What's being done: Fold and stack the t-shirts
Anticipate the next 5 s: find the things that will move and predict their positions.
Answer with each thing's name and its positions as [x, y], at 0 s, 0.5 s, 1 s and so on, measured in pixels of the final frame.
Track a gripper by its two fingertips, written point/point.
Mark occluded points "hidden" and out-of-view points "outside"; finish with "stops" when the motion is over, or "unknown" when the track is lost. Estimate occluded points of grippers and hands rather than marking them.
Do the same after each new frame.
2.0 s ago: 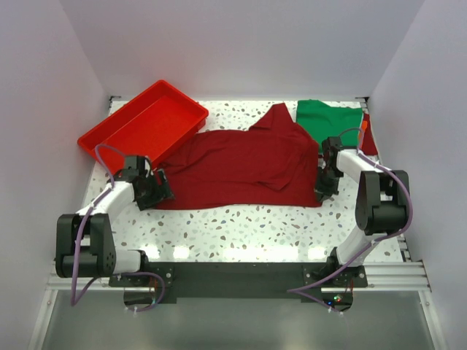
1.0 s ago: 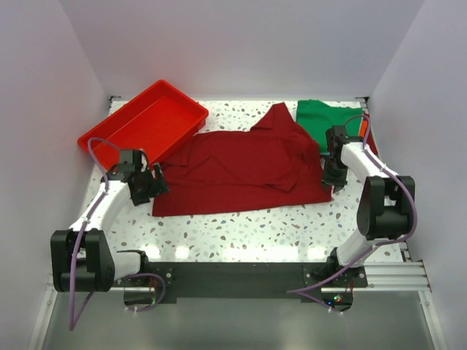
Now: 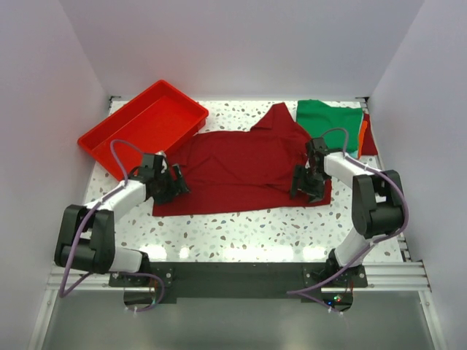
dark red t-shirt: [246, 167] [247, 173] [250, 181] stops
robot's left gripper: [172, 200]/[190, 191] [166, 212]/[184, 202] [162, 216]/[180, 205] [172, 206]/[191, 197] [172, 208]/[192, 199] [171, 211]/[191, 202] [171, 212]/[191, 204] [172, 213]/[191, 205] stops
robot's right gripper: [291, 197]/[307, 202] [294, 207]/[310, 211] [295, 207]/[309, 211] [287, 204]/[298, 208] [281, 198]/[284, 198] [272, 186]/[273, 187] [261, 178]/[264, 179] [258, 175]/[265, 176] [261, 169]/[270, 171] [260, 177]/[267, 178] [261, 178]/[261, 178]

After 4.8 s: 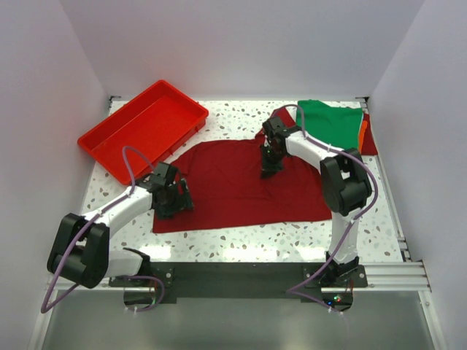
dark red t-shirt: [250, 181] [250, 181] [250, 181] [250, 181] [250, 181] [245, 192] [244, 203] [244, 206] [244, 209] stops
robot's left gripper: [173, 216]/[193, 208] [173, 216]/[193, 208] [173, 216]/[193, 209] [182, 197]/[202, 193] [187, 204]/[207, 199] [182, 214]/[201, 206] [171, 225]/[192, 215] [177, 211]/[198, 203] [175, 220]/[195, 212] [171, 224]/[192, 215] [172, 190]/[186, 187]
robot's right gripper: [262, 177]/[262, 177] [260, 178]/[260, 178] [252, 177]/[262, 178] [268, 169]/[282, 170] [275, 191]/[289, 194] [274, 206]/[287, 209] [275, 217]/[290, 221] [269, 198]/[283, 202] [272, 210]/[286, 214] [274, 217]/[289, 221] [267, 180]/[282, 185]

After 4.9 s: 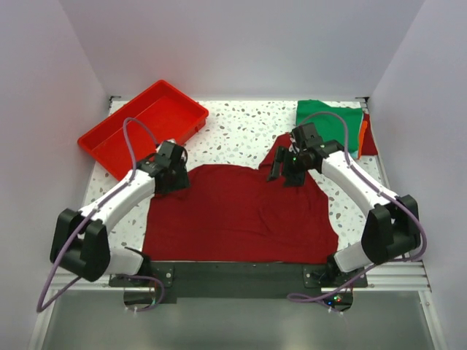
robot's left gripper: [172, 189]/[186, 186] [177, 193]/[187, 192] [179, 195]/[187, 195] [181, 195]/[182, 195] [182, 184]/[182, 184] [170, 180]/[171, 180] [169, 177]/[169, 177] [169, 177]/[170, 177] [170, 177]/[170, 176] [171, 173]/[171, 173] [166, 163]/[166, 163]
robot's right gripper: [267, 181]/[282, 185] [266, 183]/[280, 188] [265, 182]/[279, 187] [265, 180]/[280, 185] [270, 130]/[284, 134] [275, 134]/[287, 136] [282, 131]/[292, 132] [283, 132]/[290, 133] [285, 133]/[287, 134] stops

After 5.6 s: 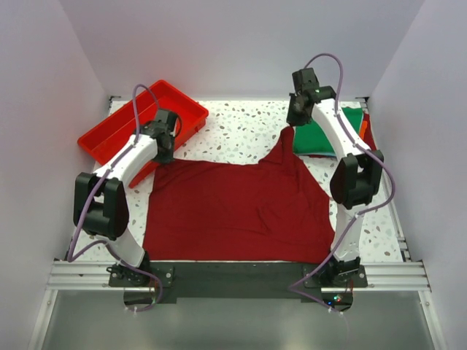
dark red t-shirt: [242, 209] [242, 211] [242, 211] [242, 211] [242, 212] [241, 214] [239, 218] stops
robot's left gripper: [163, 162]/[163, 162] [166, 166]/[166, 166] [169, 176]/[179, 177] [166, 177]/[177, 176] [165, 175]/[176, 174] [171, 176]/[182, 176] [167, 170]/[182, 169] [167, 171]/[180, 171] [169, 167]/[178, 167] [172, 166]/[177, 166] [175, 166]/[175, 166]
robot's right gripper: [293, 124]/[293, 124] [300, 140]/[300, 140] [301, 147]/[301, 147] [300, 147]/[300, 147] [302, 153]/[302, 153] [313, 159]/[313, 159] [326, 182]/[326, 182] [333, 190]/[333, 190] stops

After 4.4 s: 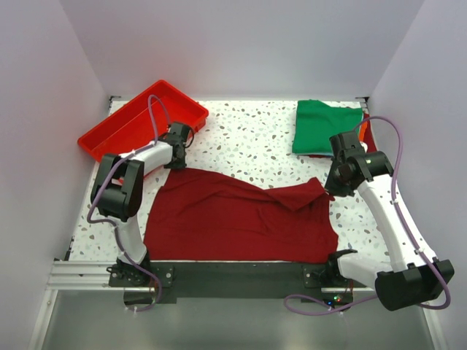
dark red t-shirt: [239, 221] [239, 221] [239, 220] [240, 214] [244, 205] [243, 205] [240, 214] [240, 217] stops
robot's left gripper: [171, 166]/[178, 166] [175, 166]/[175, 166] [177, 162]/[177, 162] [175, 154]/[175, 154] [173, 145]/[173, 145] [172, 148]/[172, 148] [169, 158]/[169, 158] [162, 173]/[162, 173] [159, 182]/[159, 182] [149, 192]/[159, 191] [152, 192]/[169, 190]
robot's right gripper: [332, 193]/[332, 193] [332, 193]/[332, 193] [327, 185]/[327, 185] [324, 158]/[324, 158] [330, 137]/[330, 137] [325, 147]/[325, 147] [325, 189]/[325, 189] [326, 206]/[326, 206] [326, 212]/[326, 212] [325, 223]/[326, 223] [318, 219]/[331, 225]

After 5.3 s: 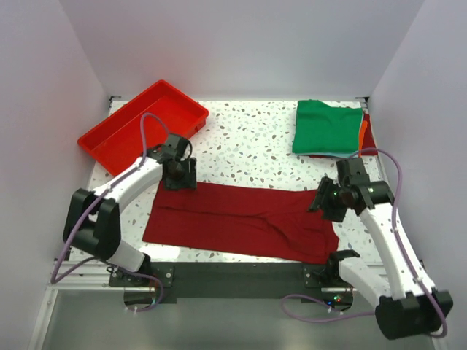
dark red t-shirt: [241, 219] [240, 219] [240, 218] [239, 217] [240, 215] [243, 209] [247, 206] stops
robot's left gripper: [179, 189]/[195, 188] [183, 195]/[199, 193] [180, 192]/[196, 190] [178, 192]/[194, 190] [177, 193]/[193, 190] [179, 191]/[195, 188] [181, 181]/[198, 179] [180, 179]/[198, 177] [178, 184]/[196, 182] [177, 191]/[195, 188] [177, 193]/[195, 191]
robot's right gripper: [308, 210]/[320, 216] [297, 202]/[310, 209] [305, 192]/[320, 197] [309, 187]/[322, 191] [315, 190]/[323, 193] [323, 178]/[324, 179] [321, 165]/[334, 170] [283, 206]/[298, 207] [288, 216]/[297, 217] [297, 198]/[313, 199] [274, 207]/[284, 207]

